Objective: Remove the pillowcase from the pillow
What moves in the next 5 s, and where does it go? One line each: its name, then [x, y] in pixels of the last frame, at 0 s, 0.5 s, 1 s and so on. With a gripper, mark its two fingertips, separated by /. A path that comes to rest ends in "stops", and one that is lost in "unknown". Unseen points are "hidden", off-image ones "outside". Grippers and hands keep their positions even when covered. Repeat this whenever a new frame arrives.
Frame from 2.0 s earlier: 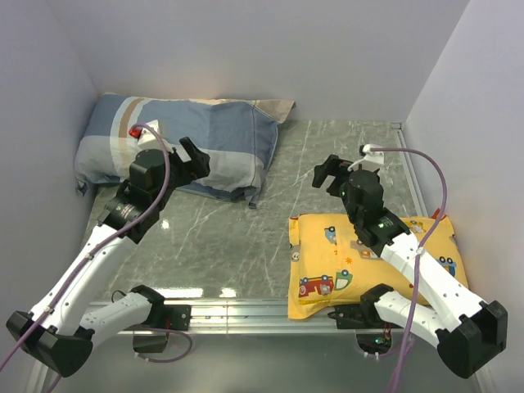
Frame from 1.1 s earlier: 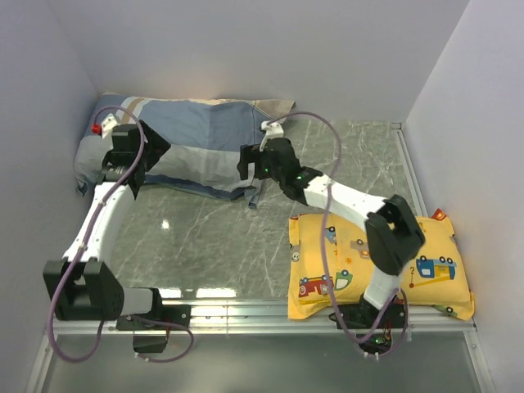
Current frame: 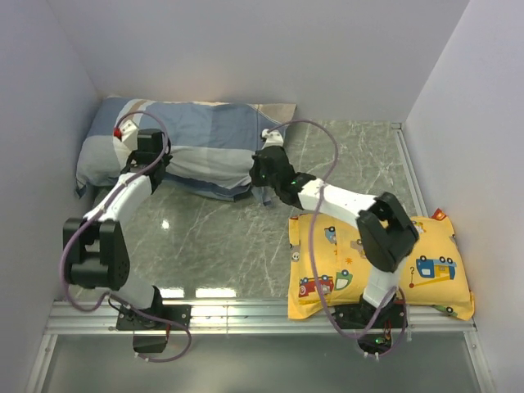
blue striped pillowcase: [182, 147] [182, 173] [190, 176] [187, 175] [187, 175] [187, 175] [187, 175] [188, 172] stops
robot's left gripper: [160, 158]/[160, 158] [154, 102]/[154, 102] [200, 135]/[202, 134] [204, 114]/[230, 112] [212, 179]/[239, 185] [217, 184]/[235, 188] [222, 180]/[223, 181] [192, 158]/[192, 158] [193, 162]/[193, 162] [203, 165]/[203, 165] [207, 154]/[207, 154]
robot's right gripper: [250, 172]/[250, 172] [265, 120]/[265, 120] [261, 175]/[261, 175] [259, 146]/[277, 150] [267, 138]/[288, 141] [248, 186]/[266, 186] [248, 190]/[252, 190] [278, 179]/[278, 179] [296, 183]/[299, 183] [260, 175]/[283, 175] [262, 197]/[268, 197]

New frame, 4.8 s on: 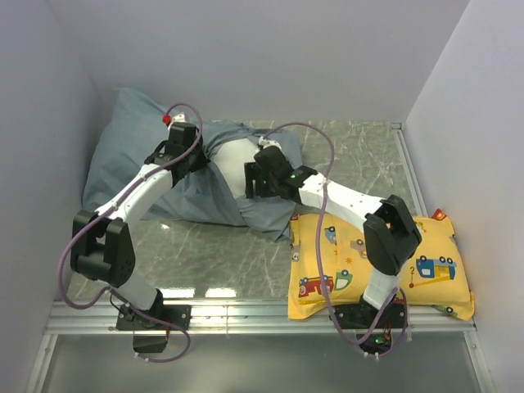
blue striped pillowcase: [188, 170] [188, 166] [188, 164] [187, 164] [187, 164] [187, 164] [189, 168] [194, 174] stops
white pillow: [190, 169] [191, 166] [192, 164] [192, 164] [192, 164] [192, 164] [191, 166] [195, 169] [204, 168] [212, 163] [218, 159]
robot's left gripper: [207, 161]/[207, 161] [197, 142]/[197, 142] [199, 153]/[206, 150] [203, 154]/[229, 152] [232, 171]/[261, 173] [244, 178]/[244, 178] [244, 175]/[244, 175] [239, 180]/[239, 180] [222, 168]/[222, 168] [226, 142]/[226, 142] [243, 125]/[243, 125]
robot's right gripper: [247, 192]/[267, 190] [276, 213]/[276, 213] [269, 215]/[269, 215] [263, 207]/[263, 207] [263, 207]/[263, 207] [266, 203]/[268, 203] [260, 165]/[283, 165] [274, 162]/[275, 162] [285, 155]/[285, 155] [253, 147]/[259, 152] [287, 133]/[298, 143]

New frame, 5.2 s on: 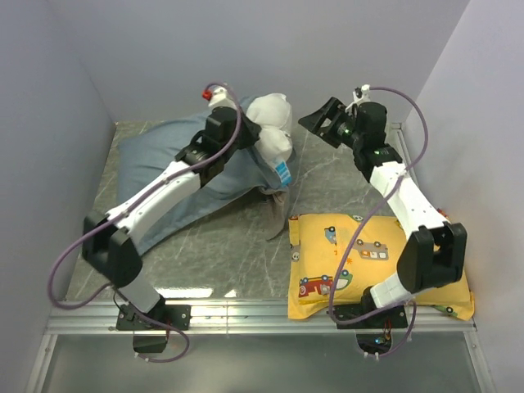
blue striped pillowcase: [198, 174] [200, 177] [201, 179] [201, 179] [202, 181] [205, 185] [207, 190] [209, 189] [213, 187] stops
white pillow: [219, 159] [230, 165] [231, 165] [231, 165] [241, 163] [251, 167] [256, 175] [258, 176] [260, 179] [262, 178] [265, 174]
robot's left gripper: [260, 128]/[260, 128] [270, 145]/[287, 140] [238, 135]/[262, 128] [242, 154]/[242, 154] [194, 138]/[194, 138] [215, 164]/[215, 164] [219, 171]/[219, 171] [218, 149]/[229, 146] [230, 128]/[253, 125] [234, 136]/[234, 136] [185, 127]/[185, 127]
robot's right gripper: [298, 121]/[313, 131] [288, 146]/[306, 154] [281, 156]/[299, 162] [291, 159]/[291, 159] [308, 148]/[308, 148] [317, 148]/[335, 155] [282, 135]/[304, 139] [290, 144]/[290, 144] [286, 146]/[286, 146] [287, 145]/[287, 145] [307, 130]/[307, 130]

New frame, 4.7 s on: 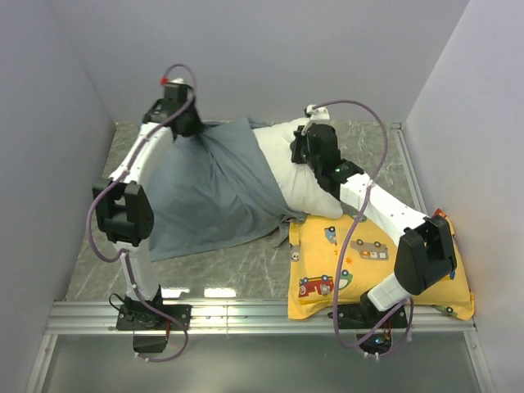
blue striped pillowcase: [213, 190] [217, 188] [219, 187] [219, 187] [221, 179] [220, 166] [212, 175] stops
white pillow: [264, 177] [267, 173] [269, 170] [269, 170] [271, 165] [275, 157] [270, 166] [273, 167] [273, 167] [272, 167] [269, 165]
robot's left gripper: [203, 129]/[203, 129] [187, 127]/[189, 126] [191, 132]/[214, 125] [214, 191]/[238, 187] [225, 181]/[225, 181] [166, 162]/[166, 162] [179, 186]/[179, 186] [181, 181]/[183, 180] [192, 182]/[213, 174] [203, 216]/[225, 206] [213, 201]/[213, 201]
robot's right gripper: [294, 144]/[294, 144] [310, 135]/[310, 135] [307, 134]/[326, 139] [295, 145]/[320, 147] [304, 156]/[304, 156] [323, 137]/[323, 137] [303, 136]/[327, 140] [272, 150]/[287, 150] [276, 149]/[282, 149] [277, 146]/[299, 146] [280, 198]/[304, 194]

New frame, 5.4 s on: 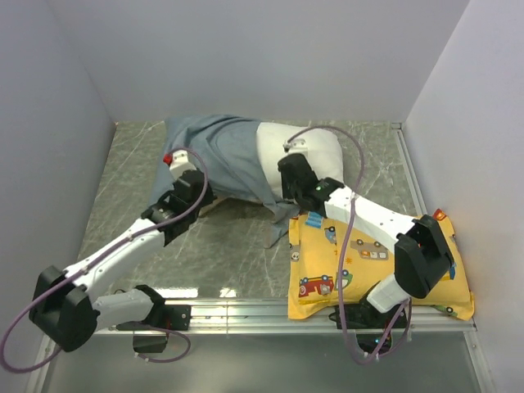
blue striped pillowcase: [211, 170] [225, 167] [232, 174] [232, 172] [229, 169] [231, 165] [236, 160] [231, 160] [214, 163] [198, 169] [202, 170]
white pillow: [265, 160] [274, 159] [272, 170] [272, 170] [272, 170] [275, 169] [280, 168] [278, 167] [271, 167] [264, 166] [267, 163]
robot's left gripper: [209, 187]/[209, 187] [192, 108]/[192, 108] [184, 138]/[196, 131] [177, 145]/[202, 135] [188, 168]/[191, 167] [128, 161]/[128, 161] [173, 154]/[195, 144] [243, 177]/[263, 173] [163, 154]/[163, 154] [176, 172]/[176, 172] [178, 170]/[178, 170]
robot's right gripper: [289, 185]/[289, 185] [305, 102]/[305, 102] [299, 139]/[299, 139] [300, 138]/[300, 138] [302, 138]/[302, 138] [318, 135]/[318, 135] [318, 134]/[318, 134] [316, 133]/[316, 133] [309, 132]/[309, 132] [296, 123]/[318, 125] [234, 159]/[259, 149]

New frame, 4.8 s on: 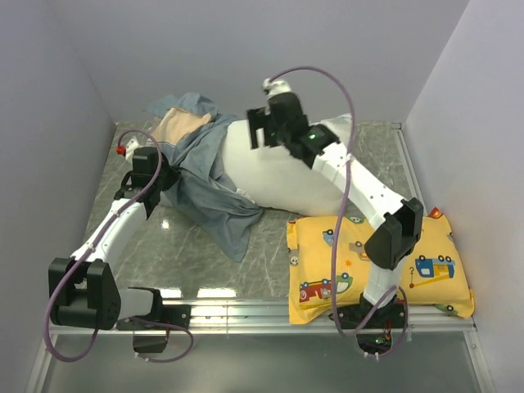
blue striped pillowcase: [201, 169] [203, 173] [210, 169] [219, 162] [222, 160] [223, 161] [228, 165] [222, 175] [225, 176] [221, 174] [206, 168]
white pillow: [266, 165] [268, 160] [274, 156] [282, 153] [284, 151] [287, 151] [303, 151] [303, 153] [305, 154] [302, 154] [295, 156]
robot's left gripper: [178, 171]/[178, 171] [176, 158]/[176, 158] [159, 156]/[159, 156] [157, 153]/[173, 140] [167, 216]/[180, 202] [177, 204]/[177, 204] [113, 197]/[113, 197] [129, 184]/[129, 183] [169, 166]/[190, 154] [218, 179]/[218, 179] [161, 172]/[161, 172]
robot's right gripper: [253, 136]/[279, 130] [257, 155]/[257, 155] [280, 148]/[280, 148] [286, 139]/[286, 139] [286, 133]/[286, 133] [287, 133]/[287, 133] [310, 133]/[310, 133] [281, 143]/[302, 144] [276, 158]/[288, 158] [277, 158]/[287, 158] [302, 153]/[302, 153]

